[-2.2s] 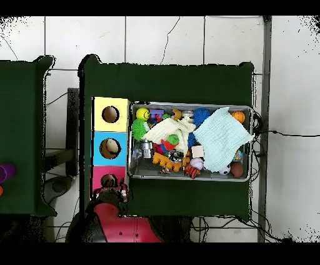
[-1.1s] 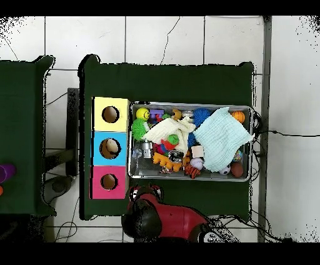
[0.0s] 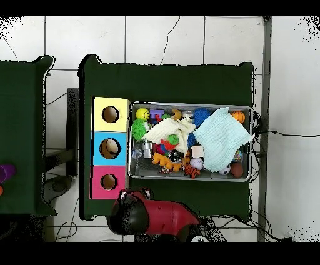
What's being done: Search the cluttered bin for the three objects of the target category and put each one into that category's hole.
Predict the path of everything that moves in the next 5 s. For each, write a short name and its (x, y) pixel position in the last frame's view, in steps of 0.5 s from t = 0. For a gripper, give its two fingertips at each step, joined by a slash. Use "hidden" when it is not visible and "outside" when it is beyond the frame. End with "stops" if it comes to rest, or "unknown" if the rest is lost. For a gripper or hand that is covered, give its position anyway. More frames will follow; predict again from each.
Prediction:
gripper: (131, 189)/(141, 188) (135, 195)/(146, 194) (149, 186)/(159, 187) (154, 190)/(164, 189) (153, 197)/(162, 196) (160, 194)/(169, 194) (156, 206)/(166, 204) (140, 233)/(152, 231) (150, 176)/(160, 175) (154, 163)/(164, 162) (150, 168)/(159, 166)

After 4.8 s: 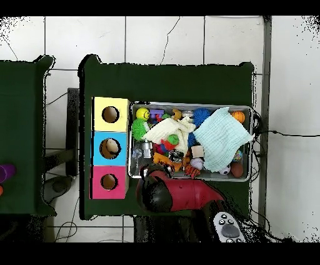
gripper: (153, 163)/(163, 162) (149, 172)/(158, 171) (156, 174)/(165, 173) (173, 182)/(182, 183) (178, 187)/(188, 187) (178, 178)/(187, 178) (179, 173)/(188, 173) (181, 170)/(191, 170) (185, 161)/(194, 162) (192, 156)/(201, 156) (193, 155)/(202, 155)

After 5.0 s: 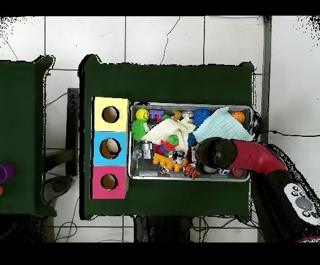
gripper: (192, 157)/(202, 156) (189, 161)/(198, 161) (190, 160)/(198, 160) (190, 165)/(199, 164) (186, 175)/(195, 174) (179, 177)/(189, 175) (175, 174)/(184, 172) (174, 169)/(183, 167) (175, 169)/(184, 167) (178, 169)/(187, 167) (183, 167)/(192, 166)

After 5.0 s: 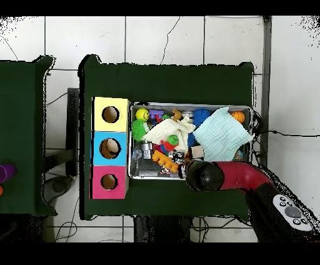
gripper: (183, 167)/(192, 166) (184, 168)/(193, 166) (184, 167)/(193, 166) (184, 167)/(193, 166) (184, 167)/(193, 166) (184, 168)/(193, 166) (189, 167)/(189, 167) (189, 167)/(189, 167) (188, 166)/(188, 166) (185, 169)/(185, 169) (168, 171)/(168, 171)

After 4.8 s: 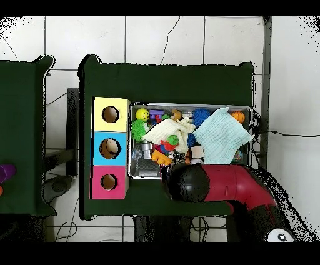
orange striped tiger toy: hidden hidden hidden hidden (119, 203) (116, 206) (111, 208) (109, 209) (108, 208) (107, 202) (106, 196)
gripper: (179, 168)/(179, 168) (152, 179)/(152, 179) (147, 188)/(147, 188) (136, 195)/(136, 195) (124, 200)/(124, 200) (120, 203)/(120, 203) (116, 206)/(116, 206) (115, 205)/(115, 205) (112, 207)/(112, 207) (111, 200)/(111, 200) (110, 194)/(110, 194)

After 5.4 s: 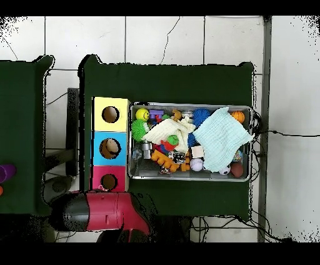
orange striped tiger toy: (106, 195) (107, 194) (108, 193) (108, 192) (107, 192) hidden hidden (110, 180) (110, 181) (110, 182) hidden
gripper: (110, 195)/(110, 195) (111, 193)/(111, 193) (112, 193)/(112, 193) (112, 194)/(112, 194) (112, 194)/(112, 194) (111, 187)/(111, 187) (110, 185)/(110, 185) (104, 182)/(115, 183) (104, 180)/(115, 181) (108, 177)/(119, 179) (142, 167)/(151, 171)

